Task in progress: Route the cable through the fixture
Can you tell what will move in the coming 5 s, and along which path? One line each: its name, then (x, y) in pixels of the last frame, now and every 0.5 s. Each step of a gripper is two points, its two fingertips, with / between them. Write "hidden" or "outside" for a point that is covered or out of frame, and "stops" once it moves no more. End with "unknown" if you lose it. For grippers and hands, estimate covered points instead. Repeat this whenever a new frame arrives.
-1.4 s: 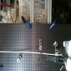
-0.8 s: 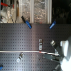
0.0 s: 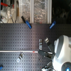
white cable with red mark: (27, 52) (27, 51) (26, 51) (26, 51) (26, 51) (26, 51) (26, 51) (26, 51) (25, 51) stops
robot's right gripper: (52, 53)/(52, 52) (51, 51)/(51, 50) (51, 51)/(51, 50) (51, 51)/(51, 50) (51, 51)/(51, 50) (52, 50)/(52, 49) (51, 50)/(51, 49) (51, 49)/(51, 49) (50, 48)/(50, 47) (49, 49)/(49, 48) (49, 50)/(49, 49)

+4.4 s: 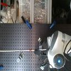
white cable with red mark: (24, 51) (24, 50) (25, 51) (25, 51) (26, 51) (25, 52) (25, 51) (24, 51) stops
robot's right gripper: (48, 49)/(48, 48) (49, 49)/(49, 49) (50, 51)/(50, 50) (51, 52)/(51, 51) (51, 52)/(51, 51) (50, 53)/(50, 52) (49, 52)/(49, 51) (49, 51)/(49, 50) (48, 53)/(48, 52) (48, 52)/(48, 51) (48, 51)/(48, 51)

